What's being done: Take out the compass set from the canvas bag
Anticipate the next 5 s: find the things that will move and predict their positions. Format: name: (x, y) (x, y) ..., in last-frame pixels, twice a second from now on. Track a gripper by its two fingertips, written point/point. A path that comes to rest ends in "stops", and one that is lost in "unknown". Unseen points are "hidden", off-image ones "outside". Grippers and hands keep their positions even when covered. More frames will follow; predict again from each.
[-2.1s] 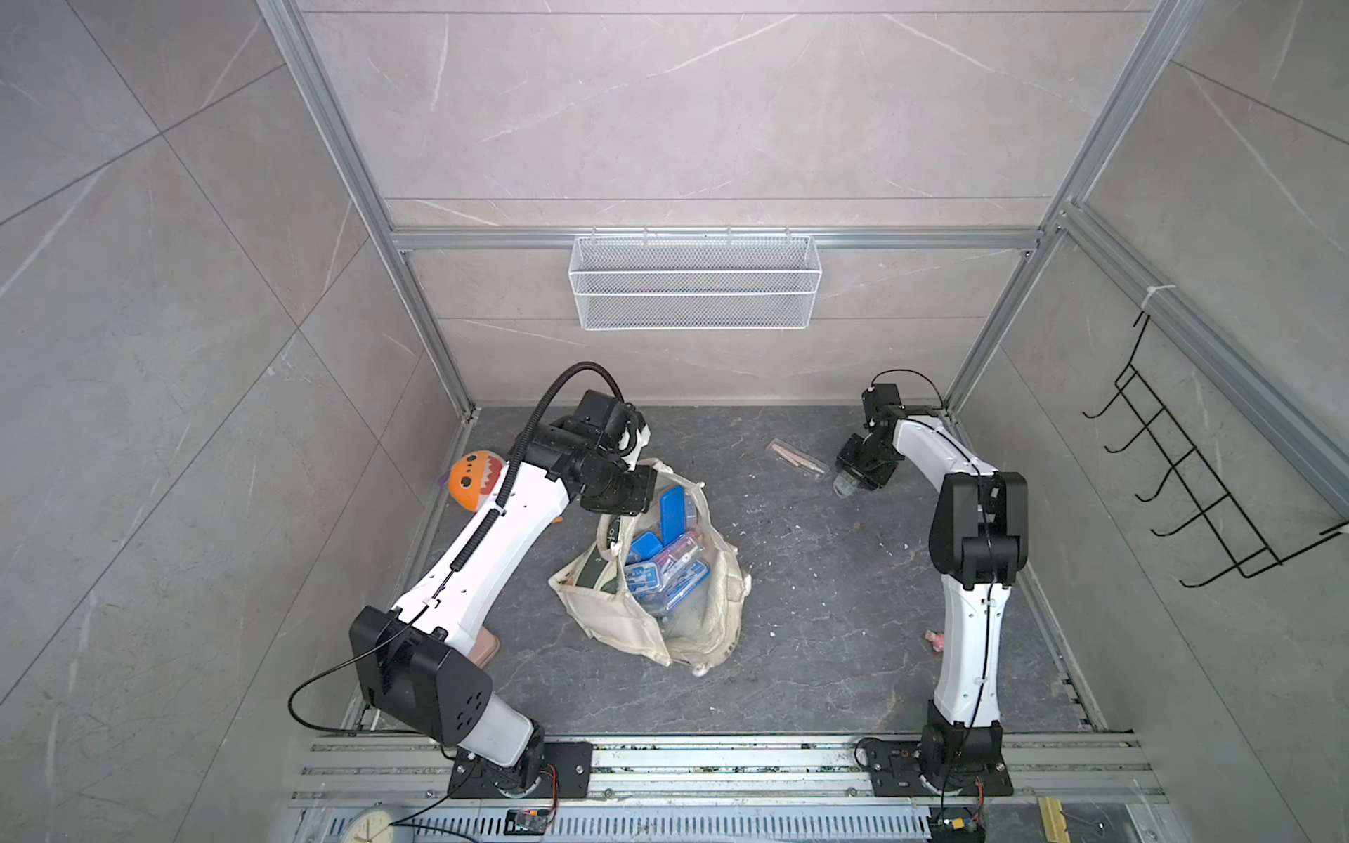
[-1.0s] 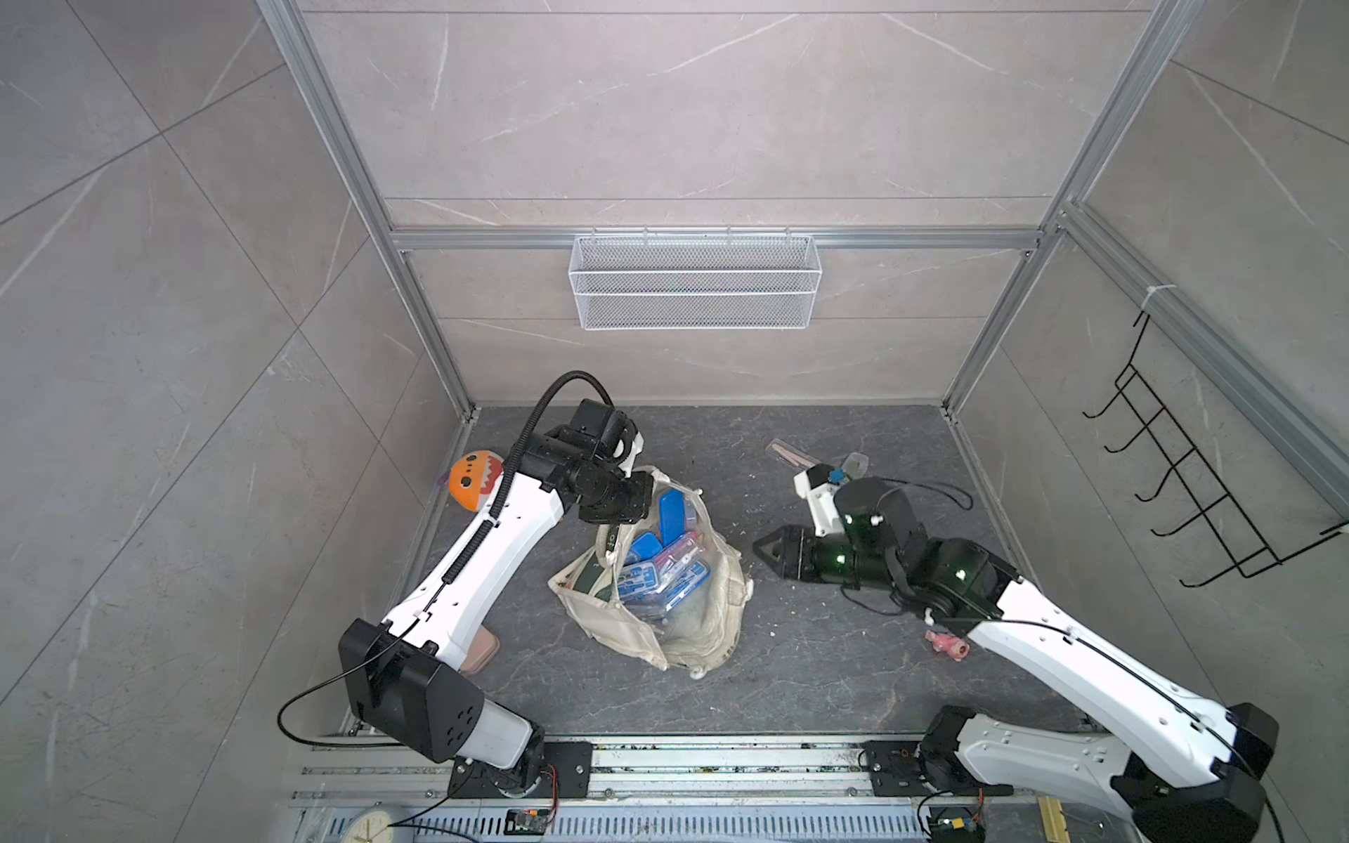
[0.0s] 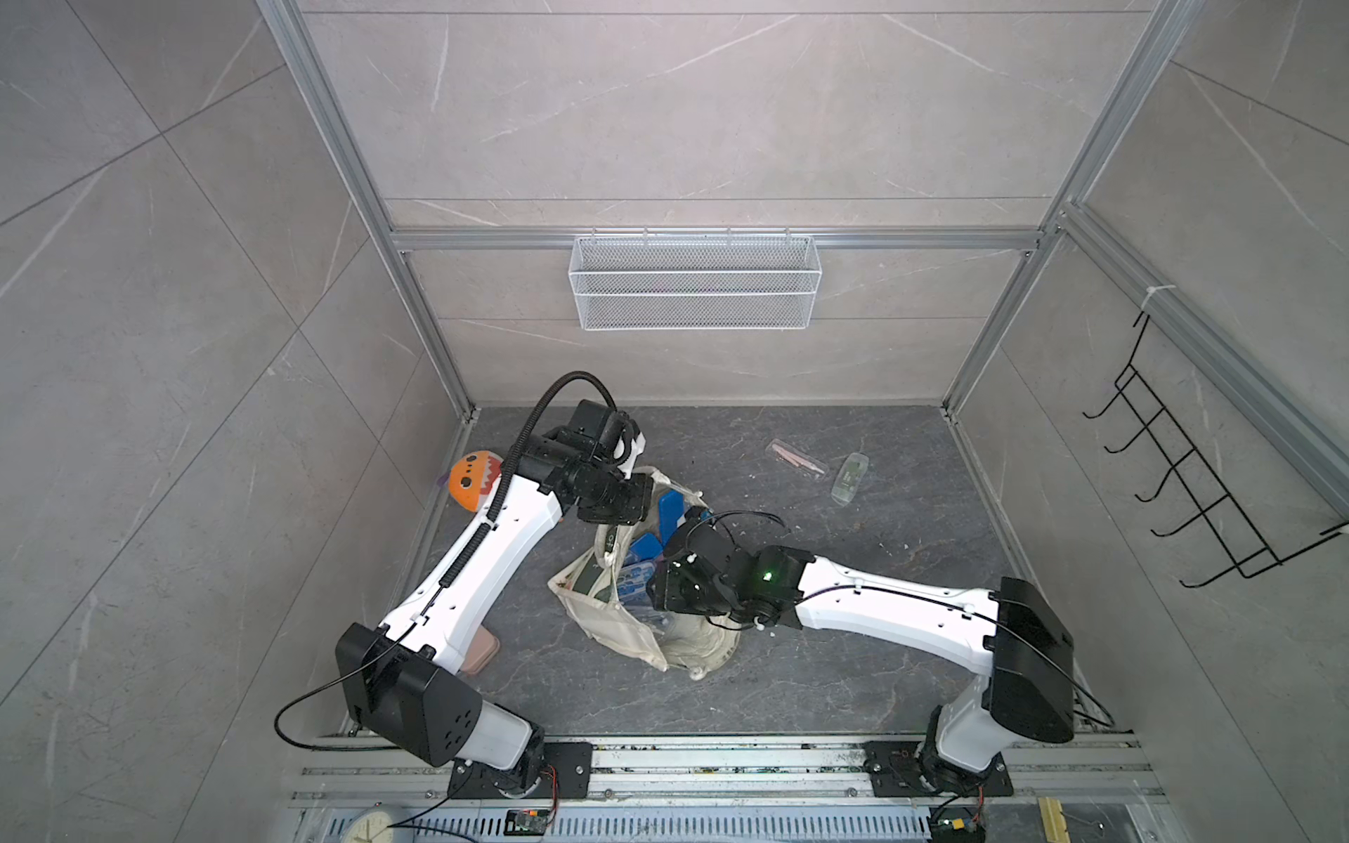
light blue compass case: (655, 569) (654, 575) (652, 580) (651, 584) (651, 584) (647, 582) (675, 566) (731, 518) (795, 473) (815, 463) (804, 469)
pink compass case: hidden hidden hidden (653, 590) (653, 590) hidden (657, 559) stops
robot's right gripper: (648, 587)/(677, 590) (640, 583)/(670, 588) (630, 580)/(656, 586) (625, 571)/(640, 575) (620, 565)/(628, 567) (655, 577)/(663, 579) (694, 564)/(702, 565) (761, 500)/(769, 502) (835, 446)/(842, 452) (837, 465)/(841, 472) (825, 469)/(826, 477)

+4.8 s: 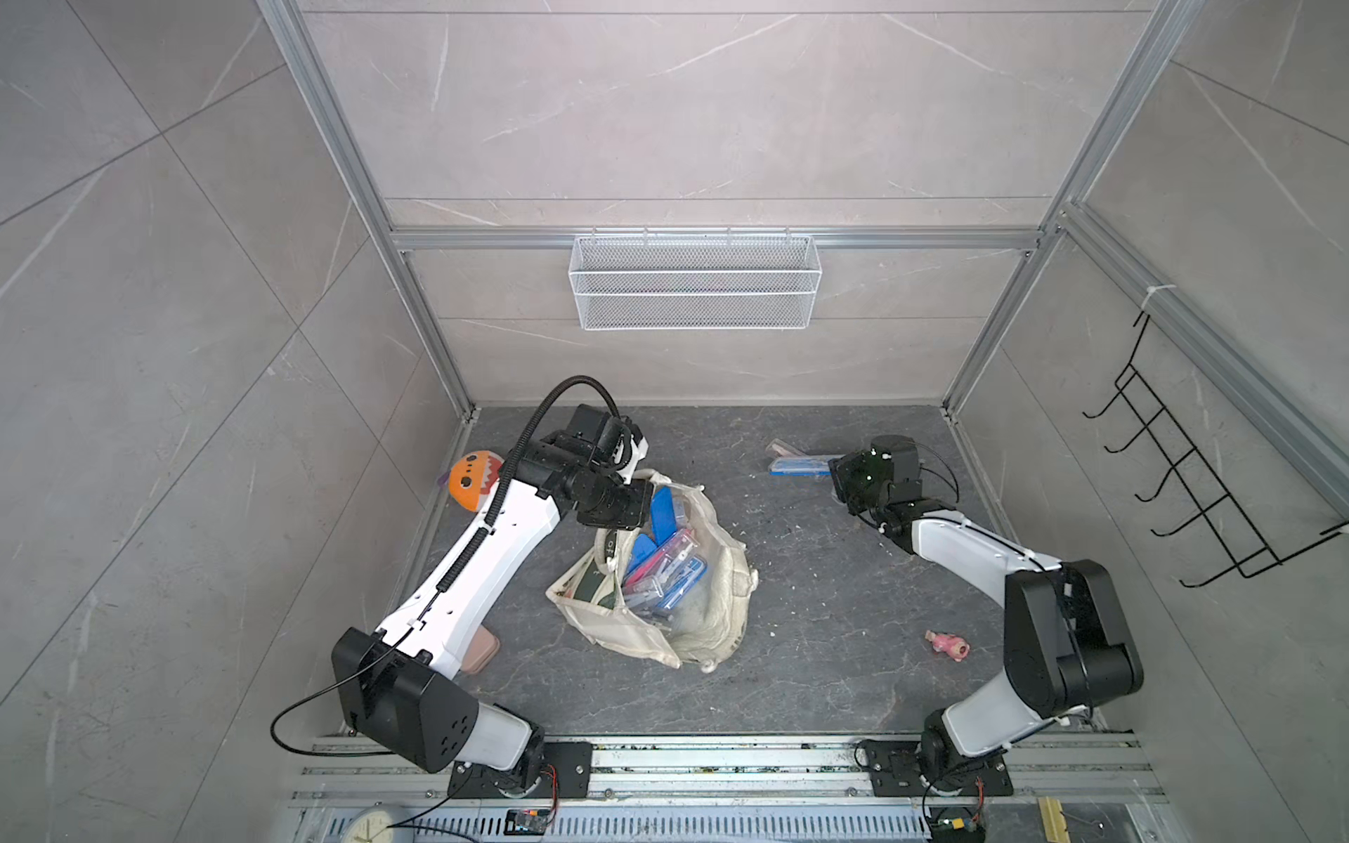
light blue compass case: (807, 466) (800, 475) (790, 485) stops
robot's right gripper: (830, 462)/(833, 470) (823, 474)/(824, 482) (803, 493)/(811, 513) (809, 496)/(823, 516) (814, 504)/(832, 520) (770, 524)/(787, 531) (682, 576)/(699, 575) (665, 591)/(691, 600) (671, 572)/(696, 589) (671, 580)/(694, 597) (663, 584)/(671, 589)

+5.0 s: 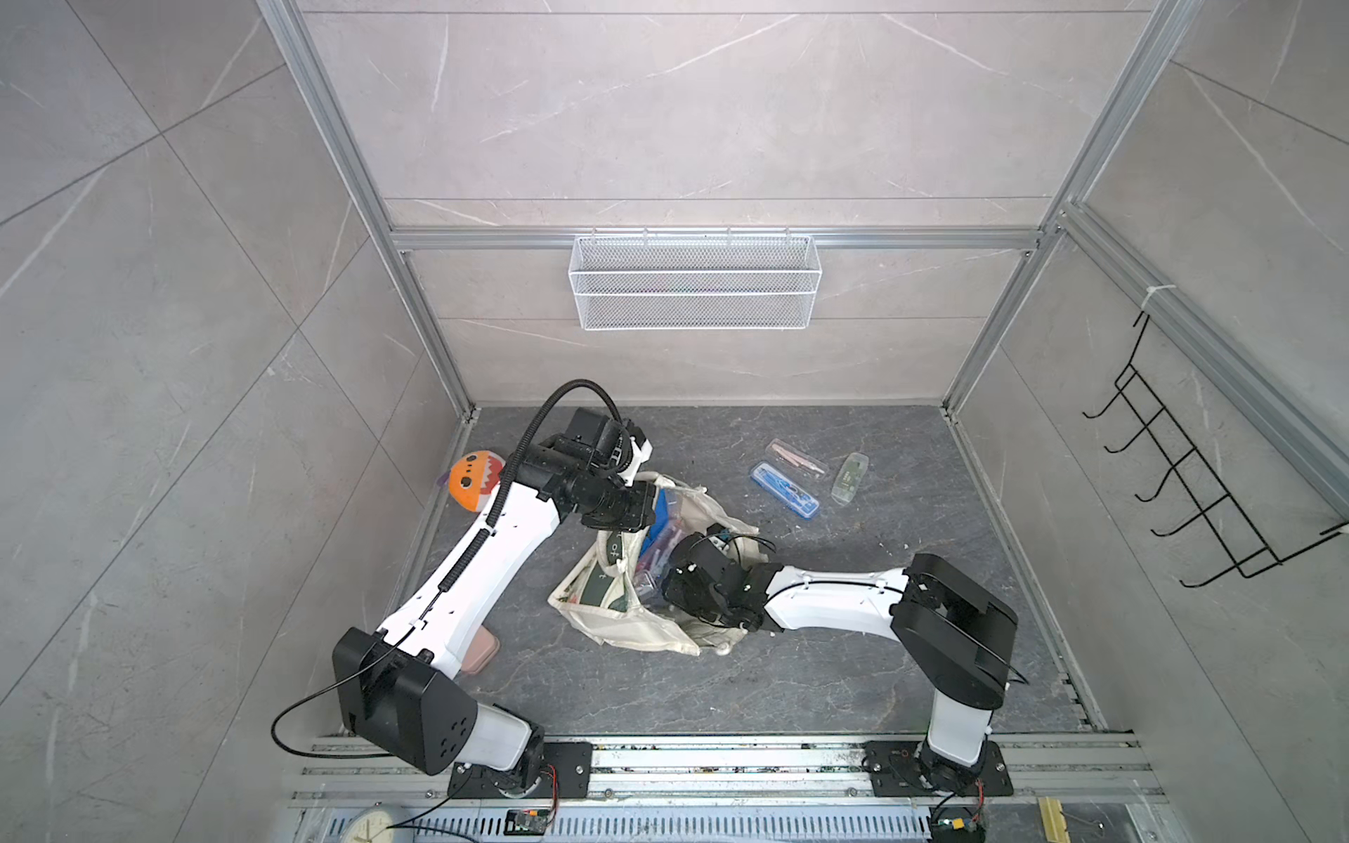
light blue compass case: (674, 573) (679, 563) (683, 552) (710, 538) (772, 520) (835, 501) (868, 486) (873, 481) (876, 486) hidden hidden
robot's right gripper: (663, 584)/(671, 589) (655, 561)/(662, 564) (674, 557)/(681, 561) (698, 547)/(706, 550) (797, 504)/(804, 508) (838, 496)/(845, 501) (868, 485)/(874, 491) (874, 477)/(880, 482) (882, 469)/(897, 482) (807, 473)/(825, 482) (755, 581)/(775, 585)

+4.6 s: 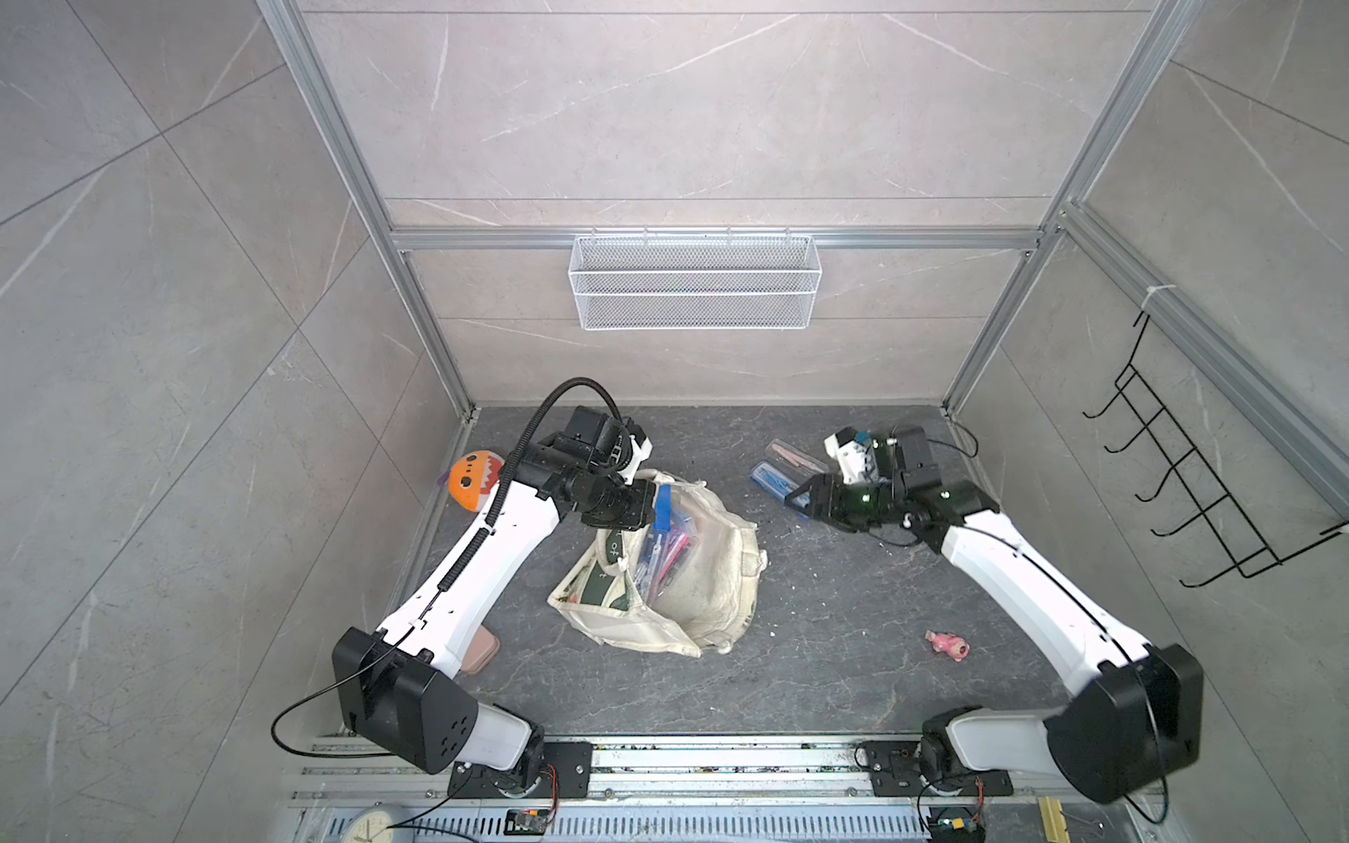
robot's left gripper: (654, 518)/(655, 518) (653, 518)/(654, 518) (626, 499)/(651, 501) (571, 497)/(629, 495) (560, 555)/(606, 544) (567, 549)/(632, 539) (572, 537)/(627, 531) (598, 560)/(643, 556) (618, 558)/(623, 558) stops
robot's right gripper: (786, 500)/(805, 507) (748, 585)/(769, 589) (730, 592)/(733, 592) (726, 585)/(729, 585) (725, 580)/(728, 580) (727, 580)/(731, 580) (729, 579)/(734, 580) (728, 579)/(733, 580) (730, 574)/(740, 576) (705, 556)/(716, 554) (660, 561)/(683, 553)

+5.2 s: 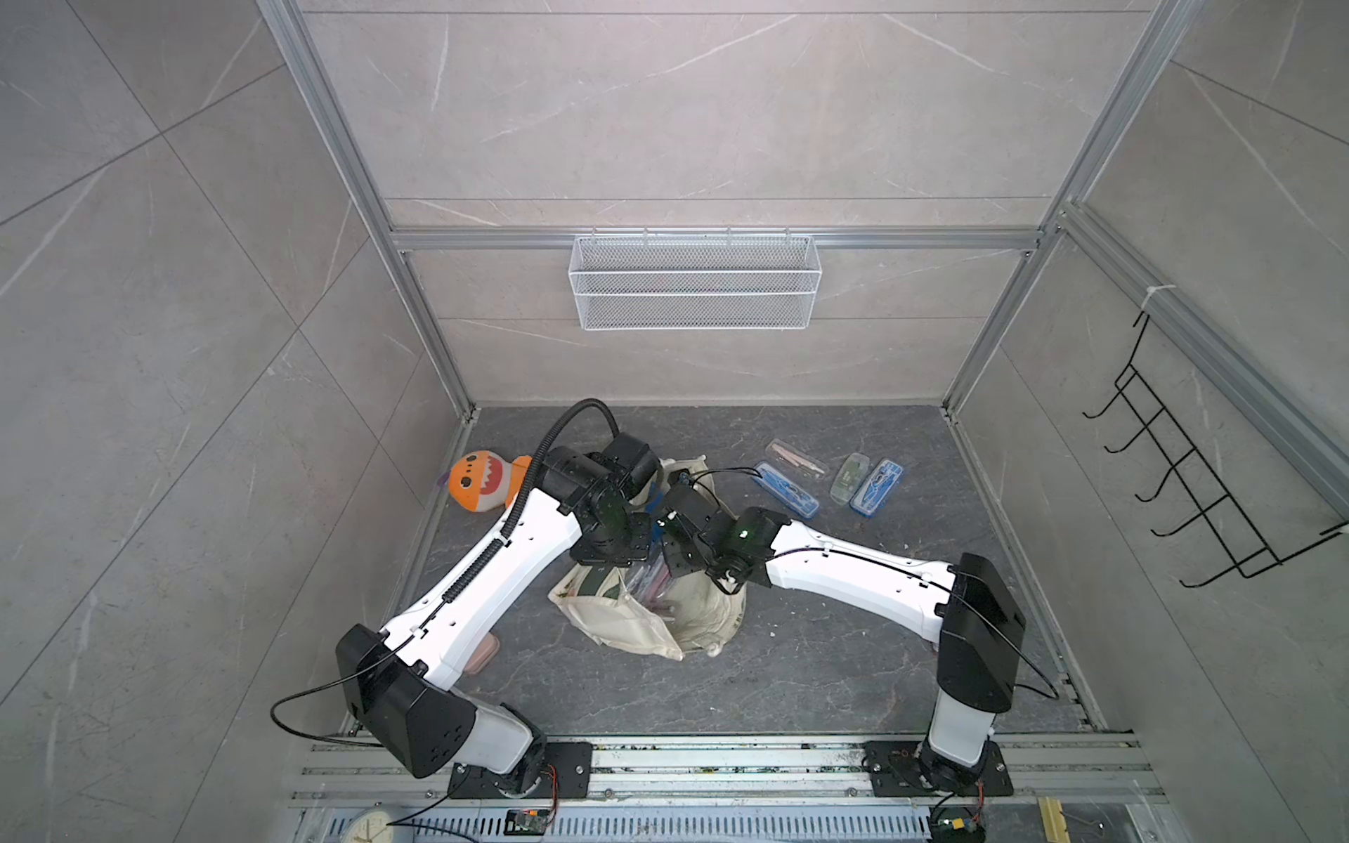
clear plastic case: hidden hidden hidden hidden hidden (727, 524) (799, 498) (787, 522) (767, 520) stops
robot's right gripper: (668, 546)/(692, 538) (674, 542)/(696, 534) (664, 528)/(680, 521) (667, 525)/(676, 521) (687, 534)/(696, 531) (732, 543)/(741, 541) (808, 507)/(817, 509) (791, 542)/(797, 548) (764, 527)/(768, 533) (763, 521)/(771, 530) (780, 523)/(793, 535)

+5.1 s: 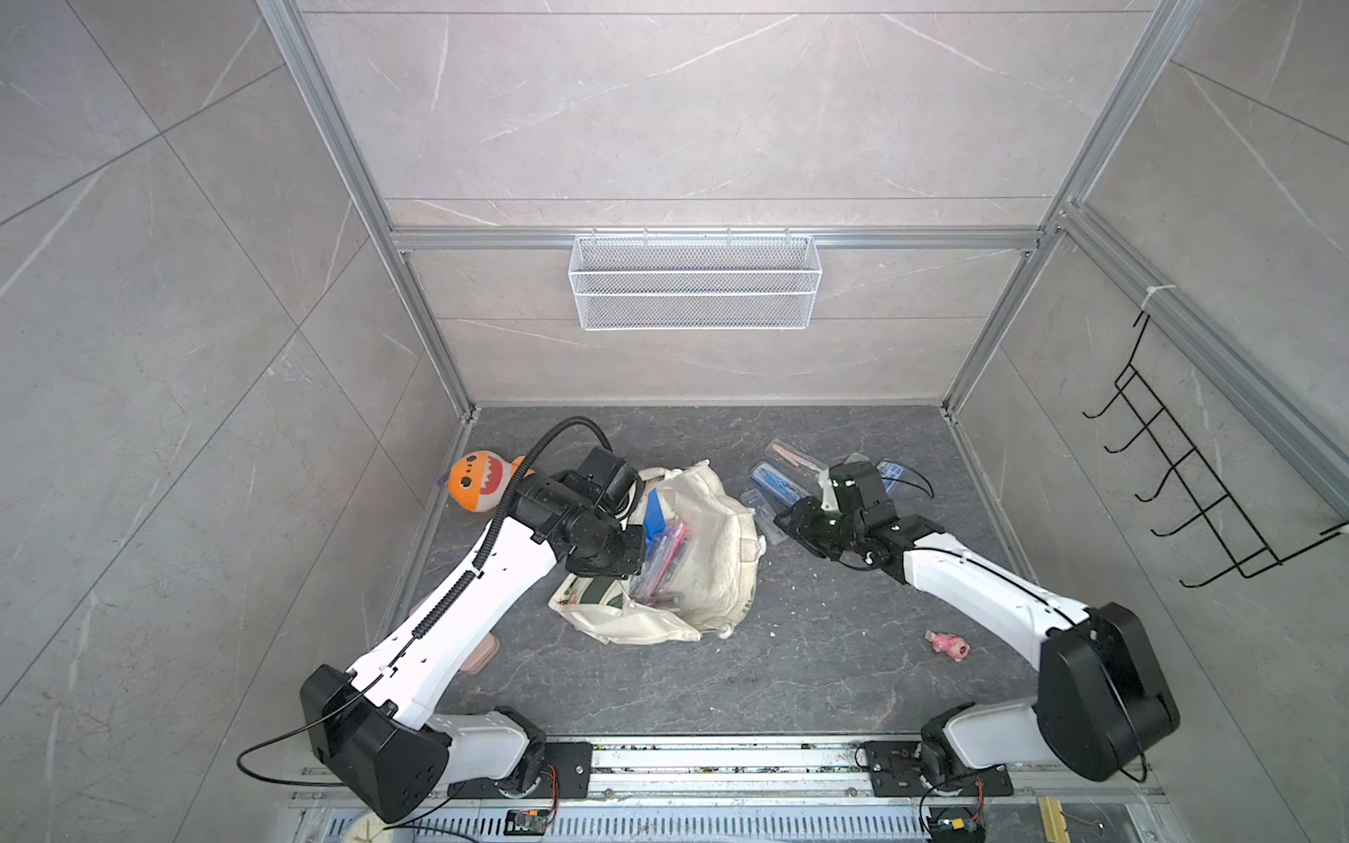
pink compass case: (666, 558) (670, 562) (674, 566) (667, 579) (658, 594) (657, 594) (655, 591) (654, 585) (656, 580) (659, 572) (661, 564)
robot's right gripper: (775, 520)/(788, 531) (695, 561)/(712, 558) (643, 640)/(659, 632) (658, 579)/(687, 579) (652, 573)/(677, 583) (658, 568)/(674, 580) (656, 559)/(670, 573) (650, 555)/(656, 561) (646, 552)/(653, 557) (670, 560)/(678, 563) (694, 552)/(702, 554)

